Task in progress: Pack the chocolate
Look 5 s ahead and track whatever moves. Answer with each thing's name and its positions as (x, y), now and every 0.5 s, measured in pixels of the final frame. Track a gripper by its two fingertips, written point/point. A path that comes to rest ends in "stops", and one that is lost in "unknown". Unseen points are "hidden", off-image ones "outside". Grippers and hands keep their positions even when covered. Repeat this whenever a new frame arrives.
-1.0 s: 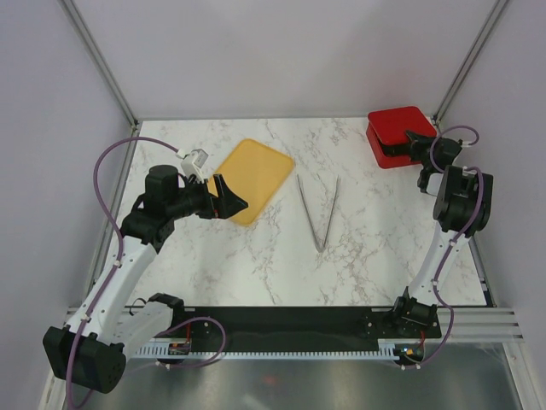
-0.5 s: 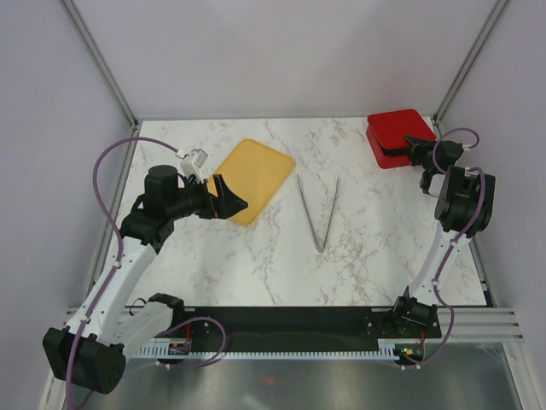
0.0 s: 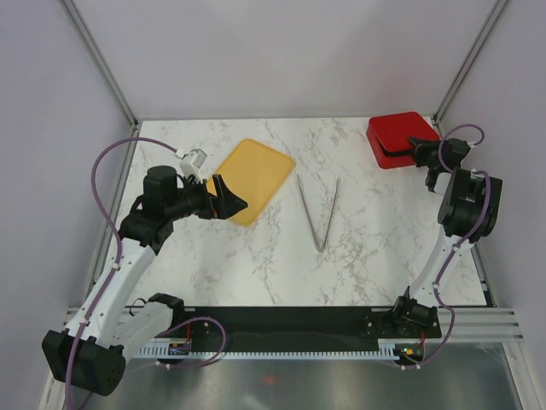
red square lid: (404, 132) (405, 136) (408, 141) (411, 146) (414, 150) (415, 150) stops
red square box: (399, 143) (401, 145) (405, 150) (408, 155) (411, 159) stops
robot's right gripper: (409, 141)/(409, 143) (410, 147)/(410, 152) (413, 150)/(414, 159) (419, 155)/(421, 165) (422, 158)/(425, 170) (422, 160)/(423, 172) (427, 175)/(429, 187) (430, 149)/(435, 157) (415, 153)/(422, 158) (425, 163)/(432, 168) (425, 167)/(432, 172)

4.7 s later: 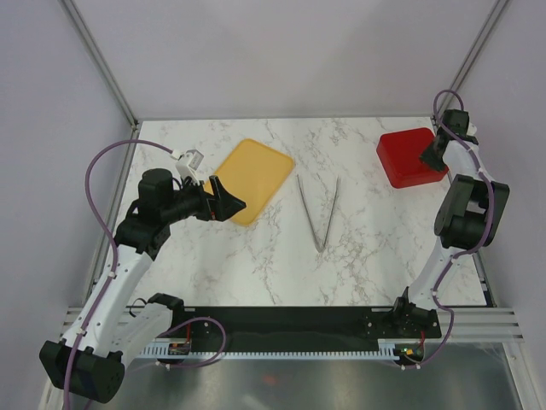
robot's right gripper: (425, 164)/(432, 168) (425, 159)/(430, 163) (421, 168)/(426, 171) (413, 161)/(416, 163) (392, 142)/(392, 142) (394, 138)/(394, 138) (417, 142)/(417, 142) (407, 134)/(410, 137) (353, 164)/(378, 173) (348, 187)/(373, 191) (345, 186)/(368, 189)

